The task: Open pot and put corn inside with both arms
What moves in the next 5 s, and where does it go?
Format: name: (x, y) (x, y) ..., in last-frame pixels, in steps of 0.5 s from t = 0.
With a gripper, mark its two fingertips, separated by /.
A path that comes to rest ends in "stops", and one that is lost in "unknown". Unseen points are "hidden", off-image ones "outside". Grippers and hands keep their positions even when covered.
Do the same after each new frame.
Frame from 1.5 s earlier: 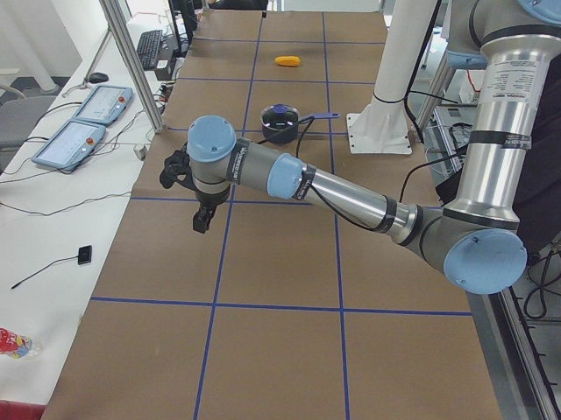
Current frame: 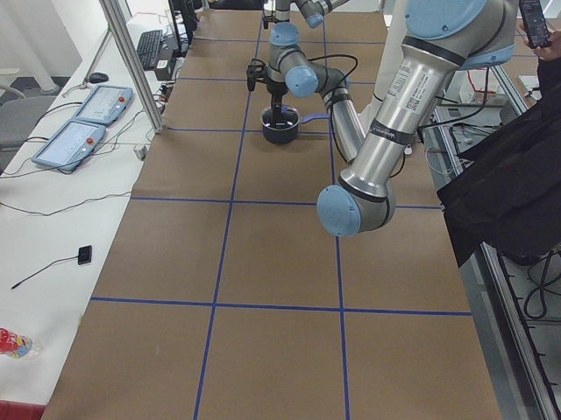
glass pot lid: (280, 115) (280, 115) (280, 115) (280, 115) (280, 115) (280, 115) (280, 115) (280, 115) (280, 115) (276, 115) (270, 131)
yellow corn cob: hidden hidden hidden hidden hidden hidden (282, 56) (280, 55) (276, 53) (270, 56) (269, 64)
robot's left gripper: (274, 122)/(274, 103) (281, 111)/(280, 94) (282, 109)/(281, 93) (279, 109)/(277, 94) (275, 111)/(274, 96) (273, 115)/(272, 100) (276, 118)/(275, 103) (279, 118)/(279, 104) (280, 116)/(279, 106) (278, 111)/(278, 101) (266, 127)/(269, 116)
robot's right gripper: (282, 57)/(280, 50) (283, 62)/(282, 55) (286, 63)/(284, 55) (287, 64)/(285, 56) (287, 64)/(286, 61) (286, 64)/(285, 61) (283, 60)/(282, 57) (278, 56)/(277, 54) (275, 54)/(274, 52) (268, 56)/(269, 54) (264, 66)/(265, 64)

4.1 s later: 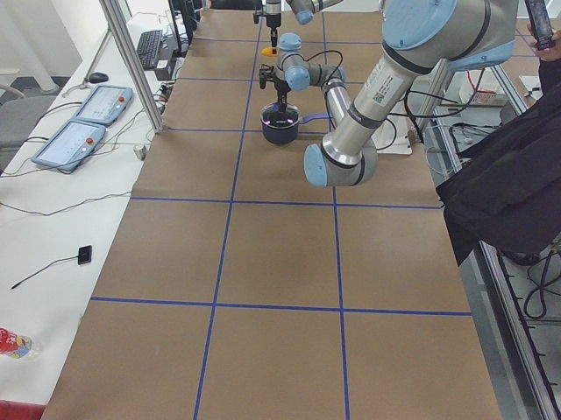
glass pot lid: (280, 115) (276, 115) (268, 137) (257, 170) (246, 203) (251, 230) (257, 244) (261, 251) (261, 254) stops
yellow corn cob: (275, 52) (269, 57) (270, 66) (274, 76) (279, 87) (281, 98) (279, 103) (277, 107) (279, 111) (281, 114) (281, 117)
robot's left gripper: (280, 115)/(279, 105) (277, 112)/(277, 101) (263, 131)/(266, 120) (251, 165)/(256, 153) (242, 204)/(249, 191) (246, 232)/(254, 218) (255, 246)/(263, 231) (258, 252)/(265, 237) (257, 253)/(265, 238) (256, 252)/(265, 235) (255, 252)/(266, 230)
robot's right gripper: (274, 54)/(274, 52) (267, 57)/(267, 55) (264, 68)/(265, 66) (266, 77)/(268, 74) (276, 91)/(278, 88) (278, 101)/(280, 98) (275, 106)/(277, 103) (273, 109)/(275, 106) (275, 112)/(277, 109) (278, 116)/(280, 112) (280, 117)/(281, 113)

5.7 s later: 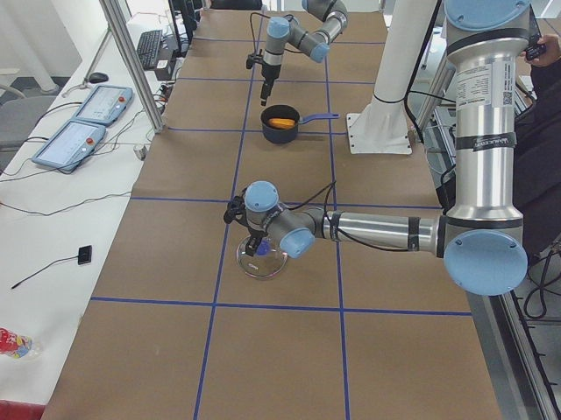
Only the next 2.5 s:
robot's left gripper: (253, 251)/(265, 229) (242, 266)/(257, 242) (226, 276)/(243, 250) (213, 291)/(231, 264) (209, 299)/(227, 270) (207, 300)/(226, 271)
robot's right gripper: (261, 104)/(266, 95) (236, 64)/(239, 56) (241, 31)/(241, 25) (253, 14)/(253, 7) (261, 12)/(261, 5) (262, 12)/(262, 5)

